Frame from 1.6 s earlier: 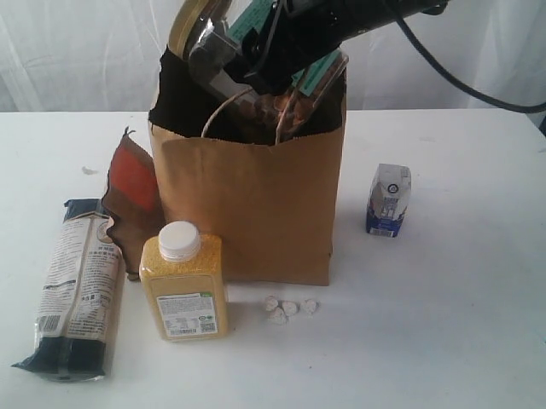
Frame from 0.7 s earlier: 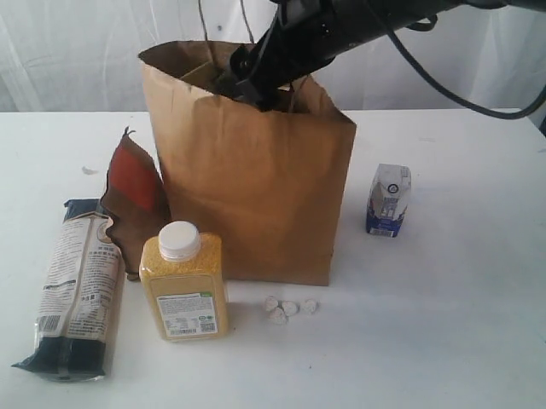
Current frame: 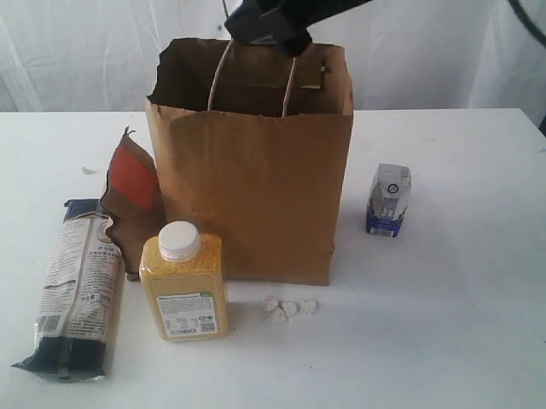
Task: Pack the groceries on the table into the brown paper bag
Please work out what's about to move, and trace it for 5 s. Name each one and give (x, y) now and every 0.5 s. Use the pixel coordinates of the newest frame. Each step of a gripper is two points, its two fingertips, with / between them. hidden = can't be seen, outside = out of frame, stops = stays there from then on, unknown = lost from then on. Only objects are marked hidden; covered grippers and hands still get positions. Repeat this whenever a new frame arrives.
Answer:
robot's right gripper: (231, 35)/outside (265, 49)/outside outside outside outside outside outside (500, 116)/(500, 116) outside outside outside

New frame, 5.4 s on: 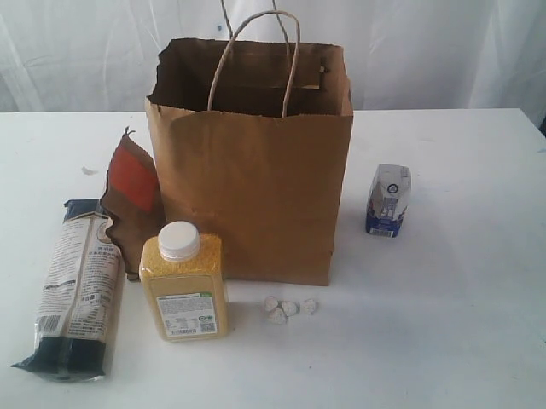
yellow grain bottle with white cap: (184, 285) (184, 285) (184, 285) (184, 285) (184, 285) (184, 285) (184, 285) (184, 285) (177, 282) (158, 274) (75, 167)
robot's left gripper: outside outside outside outside (114, 298)/(115, 302) (125, 243)/(136, 325) (128, 211)/(155, 286) (162, 234)/(176, 311) (162, 242)/(173, 291) (150, 227)/(170, 269) (35, 184)/(77, 219)

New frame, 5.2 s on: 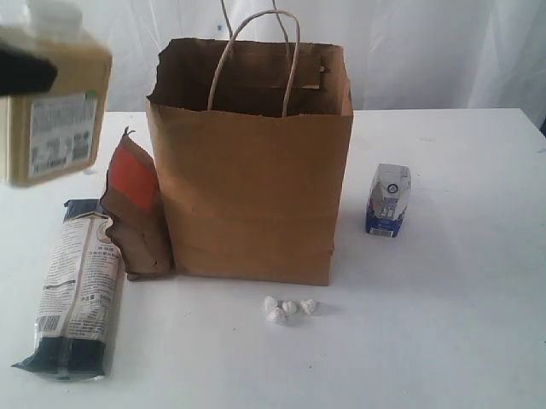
yellow grain bottle with white cap: (53, 101) (193, 0) (216, 22) (233, 57) (238, 83) (224, 89) (214, 91) stops
robot's left gripper: outside/(51, 52) outside outside outside/(250, 34) (233, 26)/(253, 63) (226, 18)/(261, 60) (227, 20)/(262, 58) outside outside (15, 86)/(93, 119) (36, 163)/(114, 174)

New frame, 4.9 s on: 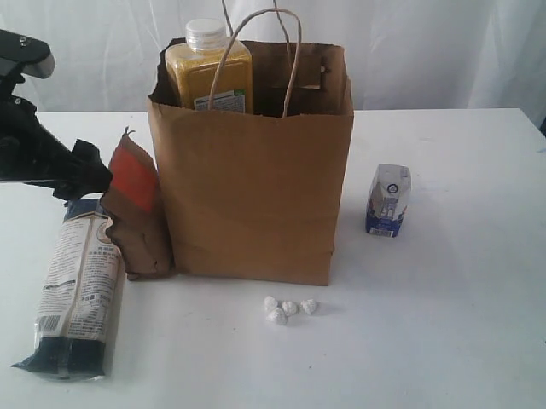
brown pouch with red label: (138, 210) (138, 210) (138, 210) (129, 211) (122, 211) hidden hidden hidden (294, 0) (305, 20) (260, 53)
long white and navy noodle packet: (79, 290) (79, 290) (79, 290) (79, 290) (77, 290) (69, 291) (61, 292) (56, 293) stops
robot's left gripper: (33, 160)/(111, 174) (56, 172)/(131, 174) (68, 184)/(140, 186) (90, 190)/(125, 191) (101, 189)/(113, 190) (48, 105)/(60, 108) outside outside outside outside outside

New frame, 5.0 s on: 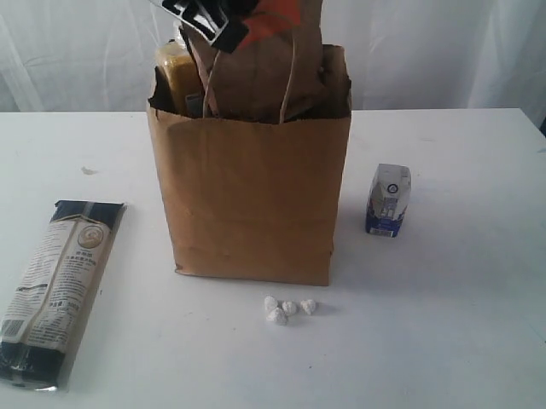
brown pouch with red label: (260, 53) (291, 82) (316, 107) (317, 118) stops
robot's left gripper: outside (266, 50)/(273, 57) (261, 40)/(301, 69) (259, 28)/(302, 59) outside outside outside outside outside (2, 215)/(39, 218) (11, 196)/(78, 194)

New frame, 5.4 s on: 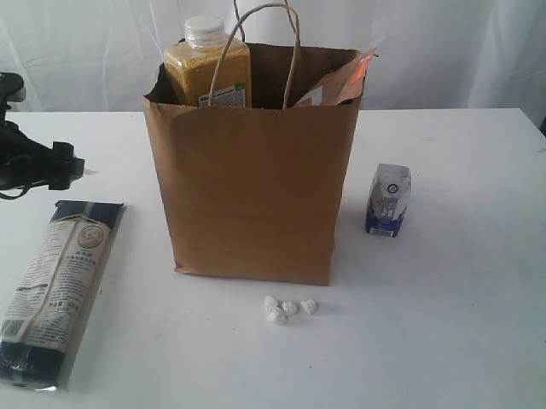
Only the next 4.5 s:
long white and navy noodle packet: (56, 293) (56, 293) (56, 293) (56, 293) (56, 293) (56, 293) (55, 294) (50, 296) (46, 298) (43, 299)
robot's left gripper: (16, 166)/(81, 163) (4, 209)/(82, 201) (4, 235)/(82, 229) (16, 206)/(91, 207) (23, 208)/(95, 211) (33, 226)/(103, 228) (39, 234)/(108, 235) (39, 233)/(108, 234) (63, 232)/(87, 233) (48, 198)/(60, 198)

